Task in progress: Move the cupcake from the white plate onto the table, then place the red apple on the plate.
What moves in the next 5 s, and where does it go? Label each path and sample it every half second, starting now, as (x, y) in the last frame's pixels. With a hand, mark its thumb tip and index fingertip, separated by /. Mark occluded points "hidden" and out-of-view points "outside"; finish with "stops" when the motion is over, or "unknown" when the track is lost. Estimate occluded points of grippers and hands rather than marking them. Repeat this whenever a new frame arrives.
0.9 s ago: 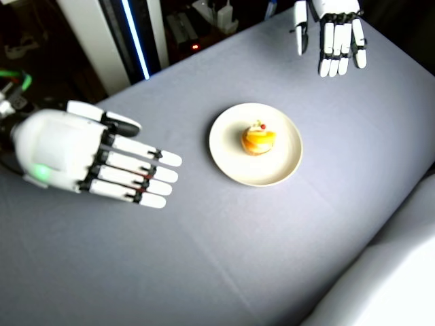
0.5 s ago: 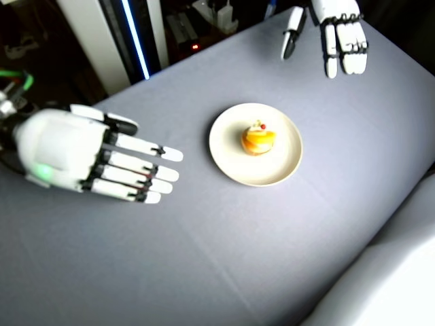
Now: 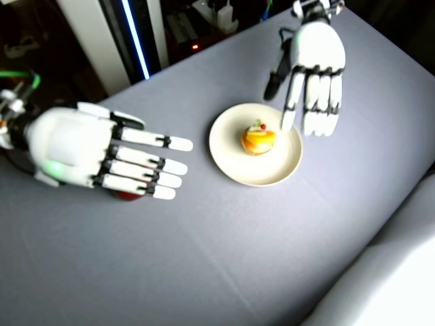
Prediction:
orange fruit-topped cupcake: (258, 139) (260, 137) (276, 117) (296, 92) (306, 82) (303, 86) stops
red apple: (130, 179) (130, 179) (130, 179) (130, 179) (130, 179) (130, 179) (130, 178) (124, 170) hidden (260, 117) (258, 127)
left robot hand: (143, 126)/(191, 146) (150, 125)/(198, 138) (149, 125)/(197, 139) (150, 125)/(198, 139) (150, 123)/(199, 137) (141, 126)/(193, 143) (122, 138)/(178, 159) (119, 148)/(152, 173) (162, 143)/(190, 161) (235, 116)/(253, 130) (271, 109)/(284, 121)
right robot hand: (268, 98)/(285, 129) (253, 118)/(263, 158) (267, 108)/(279, 137) (286, 89)/(298, 110) (293, 78)/(311, 100) (282, 76)/(313, 103) (270, 64)/(309, 89) (269, 57)/(317, 75) (270, 56)/(317, 71) (273, 53)/(319, 63) (274, 54)/(317, 61)

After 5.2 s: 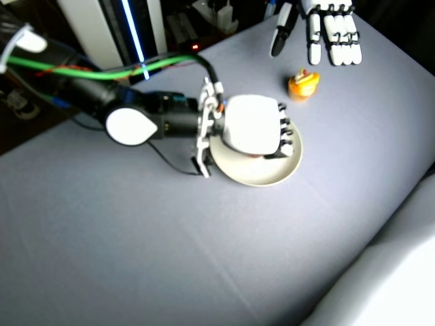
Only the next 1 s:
left robot hand: (268, 118)/(283, 129) (274, 103)/(302, 108) (225, 95)/(285, 101)
right robot hand: (273, 56)/(315, 64) (275, 54)/(319, 61) (277, 46)/(330, 46)

